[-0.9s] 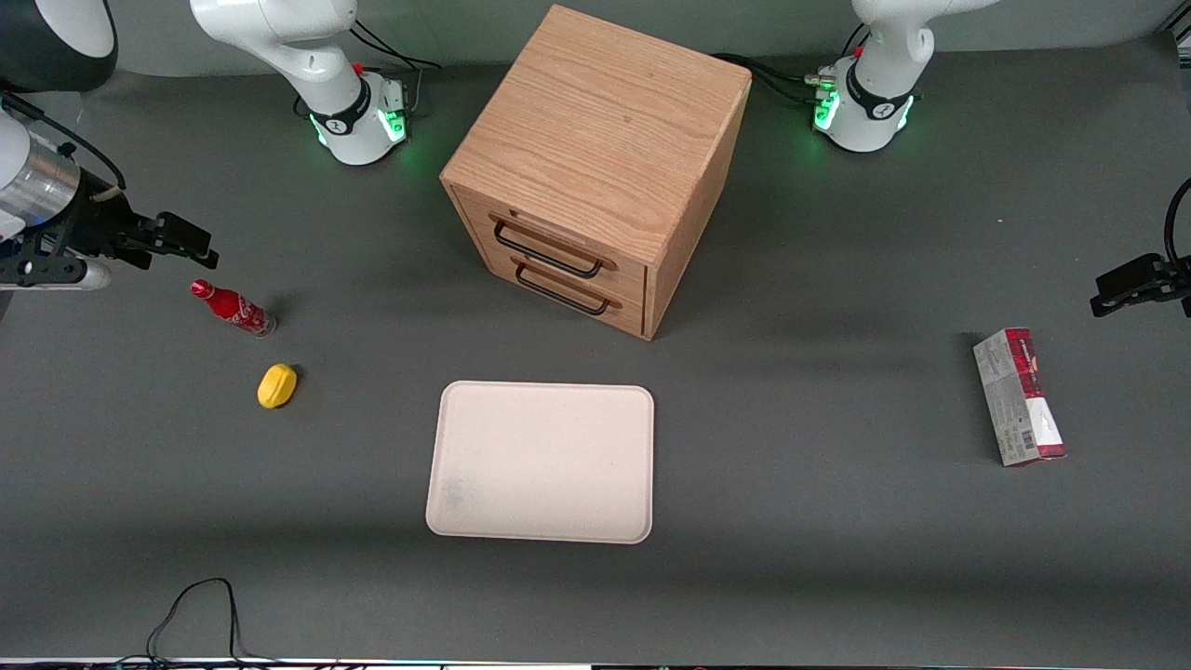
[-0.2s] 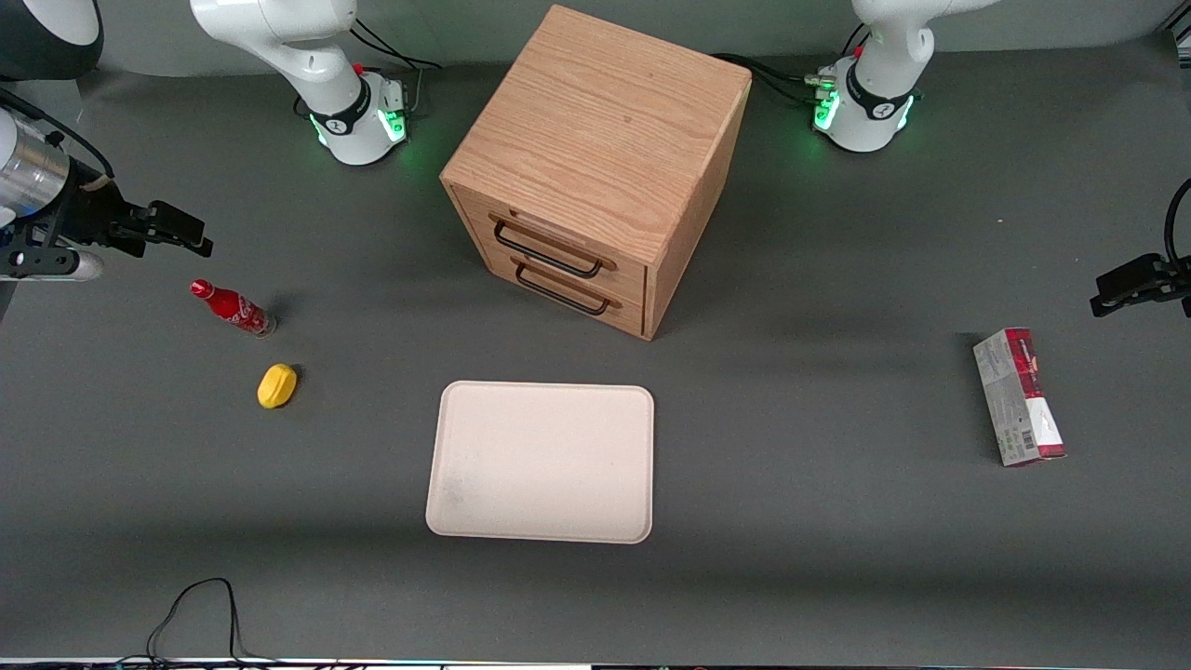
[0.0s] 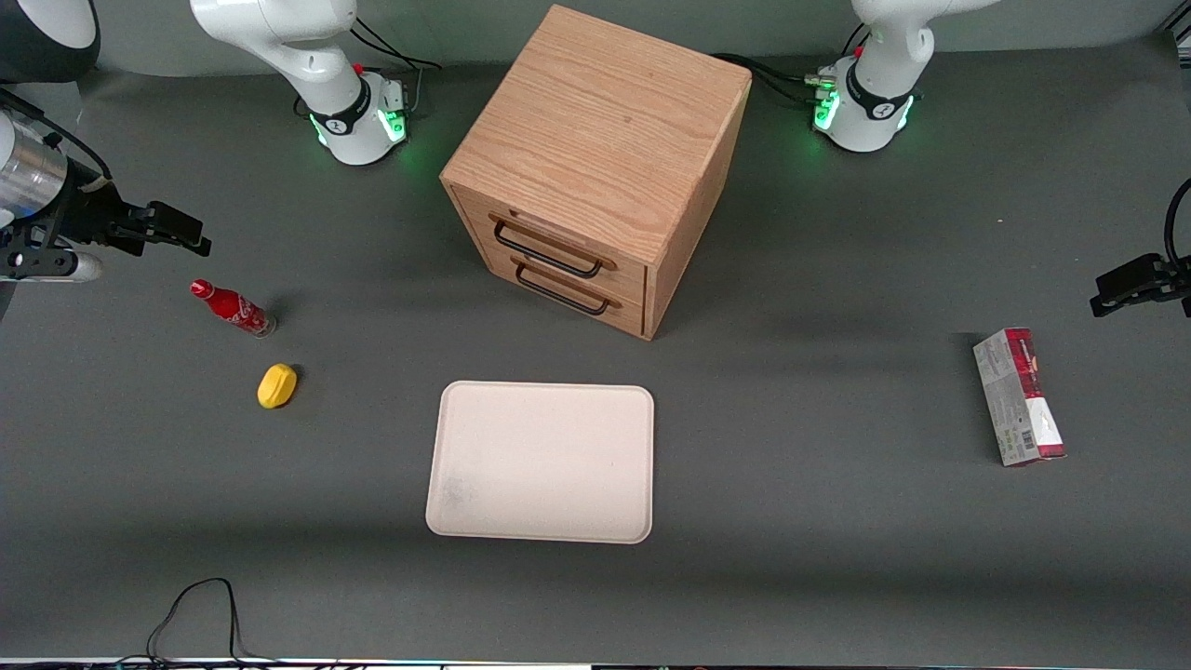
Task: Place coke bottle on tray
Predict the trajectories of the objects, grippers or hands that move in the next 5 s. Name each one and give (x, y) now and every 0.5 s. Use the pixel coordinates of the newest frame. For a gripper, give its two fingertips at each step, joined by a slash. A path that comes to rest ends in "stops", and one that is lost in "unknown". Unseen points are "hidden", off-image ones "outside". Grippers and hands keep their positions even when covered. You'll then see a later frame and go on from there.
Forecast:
red coke bottle: (235, 309) (235, 309) (235, 309) (235, 309) (235, 309) (232, 310) (229, 311) (206, 302) (179, 292) (168, 320) (288, 404)
gripper: (145, 250)/(206, 250) (75, 238)/(135, 239) (75, 214)/(131, 213) (127, 248)/(180, 246) (162, 278)/(212, 277) (176, 286)/(223, 286) (194, 289)/(215, 289) (197, 289)/(213, 289) (148, 272)/(167, 271) (121, 298)/(143, 300) (246, 389)/(266, 394)

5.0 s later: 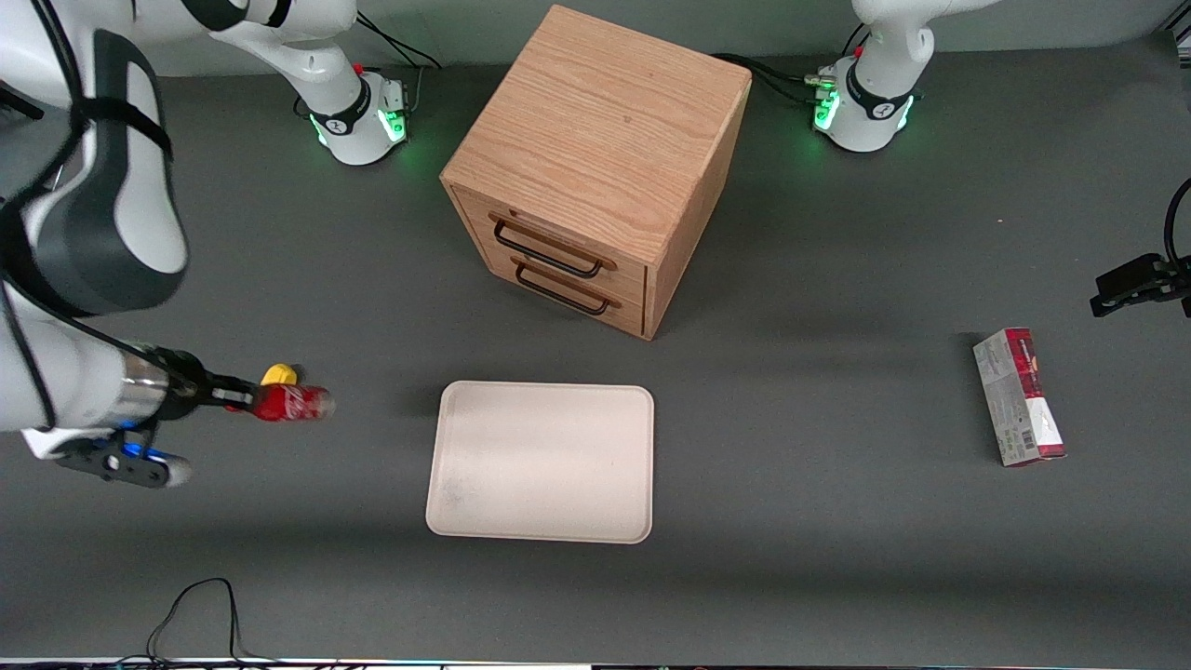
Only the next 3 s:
red coke bottle: (285, 402) (374, 460) (423, 488) (440, 491) stops
gripper: (241, 387)/(262, 391) (356, 450)/(374, 455) (395, 472)/(413, 478) (422, 474)/(440, 480) (404, 470)/(451, 486) (301, 440)/(357, 460) (168, 316)/(230, 320)

